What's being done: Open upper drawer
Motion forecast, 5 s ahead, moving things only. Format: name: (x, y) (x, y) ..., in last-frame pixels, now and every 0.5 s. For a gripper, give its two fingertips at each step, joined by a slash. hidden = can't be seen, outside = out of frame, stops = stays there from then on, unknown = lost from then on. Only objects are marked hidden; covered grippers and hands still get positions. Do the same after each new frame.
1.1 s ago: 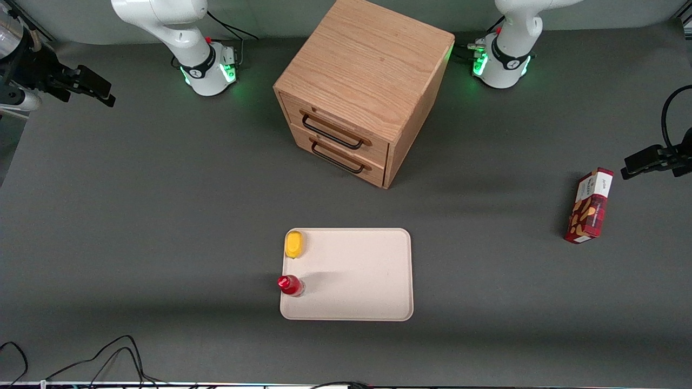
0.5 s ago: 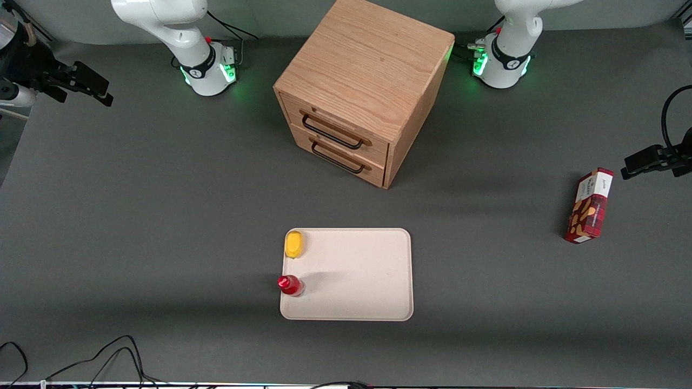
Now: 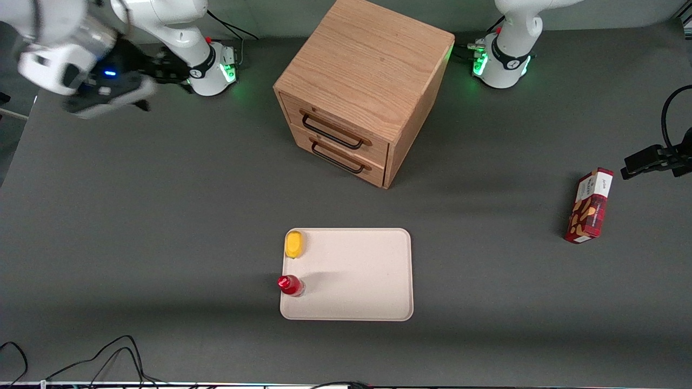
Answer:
wooden upper drawer with black handle: (358, 89) (358, 89) (358, 89) (358, 89) (358, 89) (349, 104) (337, 123) (328, 137) (320, 151) (314, 161) (313, 163)
gripper: (147, 106)/(187, 91) (264, 139)/(287, 109) (302, 161)/(318, 131) (315, 160)/(330, 131) (318, 161)/(332, 132) (308, 181)/(324, 153) (296, 202)/(313, 174) (287, 219)/(304, 192) (273, 234)/(290, 206) (265, 245)/(282, 218) (249, 243)/(268, 212)

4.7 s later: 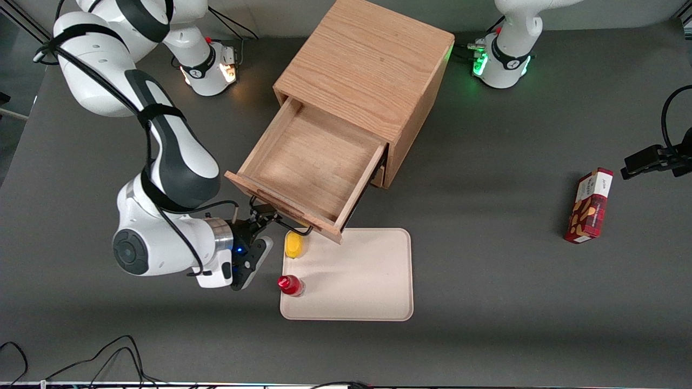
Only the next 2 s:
gripper: (262, 246)/(279, 218) (202, 232)/(226, 197) (68, 141)/(114, 113) (72, 84)/(118, 75) (88, 99)/(128, 96)

